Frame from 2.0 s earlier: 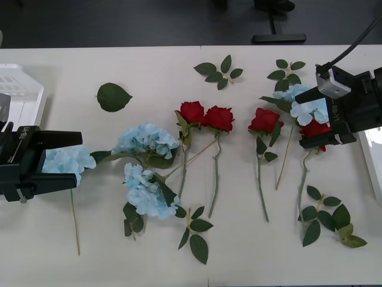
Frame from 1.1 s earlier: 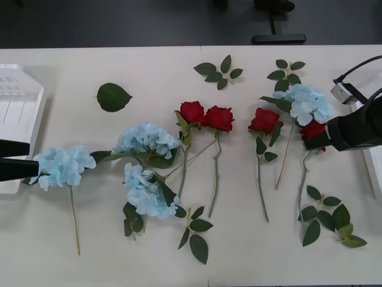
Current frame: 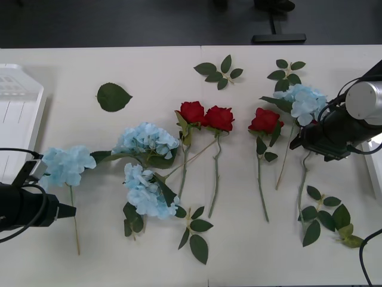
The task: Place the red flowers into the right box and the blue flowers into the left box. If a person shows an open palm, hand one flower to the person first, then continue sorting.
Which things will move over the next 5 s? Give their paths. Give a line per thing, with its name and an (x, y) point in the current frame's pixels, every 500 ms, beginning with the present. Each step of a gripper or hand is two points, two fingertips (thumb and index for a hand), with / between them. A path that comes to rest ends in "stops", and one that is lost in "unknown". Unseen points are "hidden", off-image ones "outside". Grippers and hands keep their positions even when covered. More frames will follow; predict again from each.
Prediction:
blue hydrangea: (67, 175) (71, 174) (72, 173) (72, 171) (71, 166) (16, 91) (1, 87) (4, 102) stops
red rose: (312, 149) (312, 149) (311, 150) (331, 128) (367, 90) hidden hidden hidden hidden hidden hidden
robot's left gripper: (73, 212)/(43, 211) (88, 195)/(59, 194) (90, 193)/(61, 193) (80, 194)/(71, 195) (74, 191)/(73, 191) outside outside outside (11, 115)/outside (80, 149)/(48, 157) (111, 158)/(80, 169)
robot's right gripper: (292, 147)/(322, 158) (294, 149)/(319, 159) (307, 153)/(308, 154) (301, 154)/(302, 155) (359, 104)/(360, 104) outside outside outside (321, 120)/(348, 115) (289, 128)/(315, 121) (289, 129)/(307, 124)

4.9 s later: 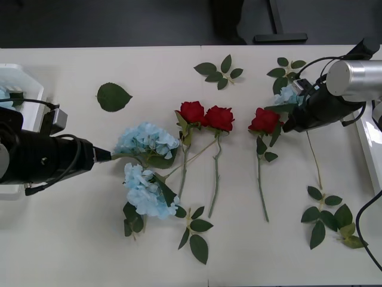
blue hydrangea: (306, 108) (303, 105) (302, 103) hidden hidden hidden hidden (134, 2) hidden hidden hidden
robot's left gripper: (107, 157)/(76, 169) (122, 161)/(91, 171) (127, 160)/(96, 170) (127, 160)/(96, 170) (127, 160)/(96, 170) (127, 160)/(96, 170) (127, 160)/(96, 170) (127, 160)/(96, 170) (127, 160)/(96, 170) (128, 161)/(97, 172) (139, 164)/(110, 179)
robot's right gripper: (285, 129)/(307, 123) (301, 129)/(301, 129) (305, 115)/(305, 115) (309, 52)/(310, 52) outside outside outside outside (221, 48)/(237, 39) (259, 99)/(289, 100) (263, 132)/(294, 130)

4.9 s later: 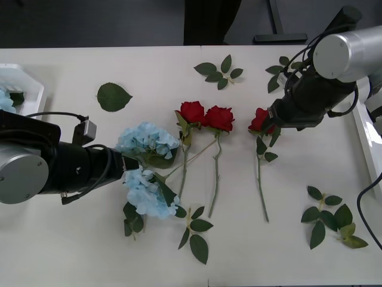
blue hydrangea: (146, 153) (146, 153) (146, 153) (147, 152) (145, 152) (144, 136) (135, 98) (83, 59) (25, 57) hidden (1, 153)
blue hydrangea: (156, 188) (156, 188) (156, 187) (156, 187) (155, 187) (159, 179) (161, 175) (159, 177) (158, 173) stops
red rose: (265, 142) (265, 142) (265, 142) (265, 142) (268, 144) (269, 144) (269, 144) (269, 144) (269, 144) (290, 135) hidden
small green leaf sprig: (133, 219) (133, 219) (132, 219) (131, 218) (126, 216) stops
robot's left gripper: (135, 166)/(105, 178) (160, 153)/(131, 171) (166, 146)/(138, 160) (162, 152)/(132, 157) (155, 156)/(137, 158) (146, 154)/(145, 154) (134, 108)/(133, 108) (83, 69)/(81, 69) outside outside outside
robot's right gripper: (263, 127)/(294, 127) (263, 143)/(294, 141) (251, 144)/(282, 143) (249, 144)/(277, 145) (262, 145)/(264, 145) (259, 145)/(267, 145) (249, 142)/(275, 144) (250, 140)/(275, 141) (263, 141)/(266, 142) (278, 137)/(279, 137) outside

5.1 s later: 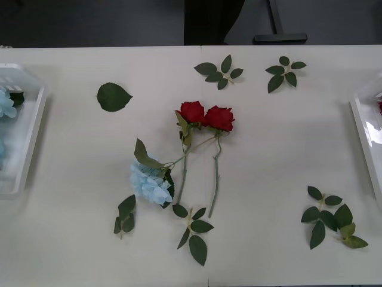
blue hydrangea: (158, 173) (158, 173) (158, 173) (158, 173) (158, 173) (158, 173) (158, 173) (158, 173) (156, 174) (155, 174) (151, 167)
red rose: hidden hidden hidden hidden (381, 105) (375, 115) (373, 114) stops
red rose: (218, 137) (218, 137) (218, 137) (218, 137) (218, 137) (218, 137) (218, 137) (218, 137) (218, 137) (218, 137) (223, 148)
robot's left gripper: outside outside (26, 114)/outside (130, 100)/(98, 108) (193, 114)/(165, 136) (200, 123)/(189, 157) (187, 120)/(186, 155) (185, 137)/(185, 171) (175, 145)/(175, 177) (177, 154)/(177, 172) (177, 163)/(177, 163)
robot's right gripper: outside outside outside (381, 112)/outside (377, 108)/outside (344, 105)/(370, 107) (298, 108)/(327, 111) (302, 123)/(332, 124) (299, 131)/(329, 130) (275, 135)/(306, 137) (249, 144)/(282, 147)

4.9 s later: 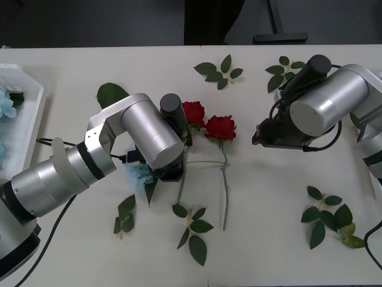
blue hydrangea: (152, 168) (149, 165) (109, 100) (49, 84) (1, 71) hidden hidden hidden hidden hidden hidden
red rose: (222, 147) (224, 152) (224, 152) (224, 152) (224, 152) (224, 152) (226, 149) (242, 135) hidden hidden hidden
robot's left gripper: (177, 163)/(177, 164) (175, 161)/(175, 161) (119, 126)/(118, 126) (21, 97)/(21, 97) outside outside outside outside outside (35, 147)/(4, 133) (108, 143)/(78, 133)
robot's right gripper: (254, 141)/(287, 143) (236, 153)/(269, 154) (228, 161)/(262, 162) (217, 166)/(250, 165) (210, 165)/(242, 165) (213, 161)/(230, 161) (220, 162)/(221, 162) (253, 139)/(254, 139) (380, 100)/(380, 100) outside outside

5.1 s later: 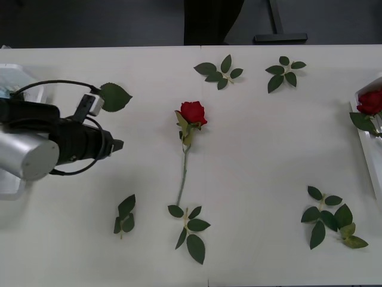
red rose: (189, 132) (189, 132) (189, 132) (189, 132) (189, 132) (189, 132) (189, 132) (200, 137) (204, 122) (217, 75) (231, 39)
human hand: outside outside outside outside (169, 47)/(201, 74) (166, 47)/(198, 73) (164, 45)/(196, 71) (162, 44)/(194, 70) (160, 45)/(191, 71) (158, 50)/(187, 72) (159, 53)/(189, 78)
robot's left gripper: (120, 144)/(90, 134) (170, 156)/(139, 146) (196, 158)/(167, 147) (203, 161)/(174, 151) (205, 165)/(177, 154) (204, 165)/(176, 153) (196, 161)/(178, 153) (187, 158)/(187, 158) (189, 147)/(189, 147) (201, 113)/(201, 113) (245, 81)/(244, 81)
robot's right gripper: outside outside (375, 123)/outside (335, 123)/(344, 99) (323, 128)/(328, 102) (325, 135)/(329, 109) (325, 135)/(329, 110) (325, 135)/(329, 110) (325, 135)/(329, 110) (323, 142)/(326, 118) (320, 158)/(317, 135)

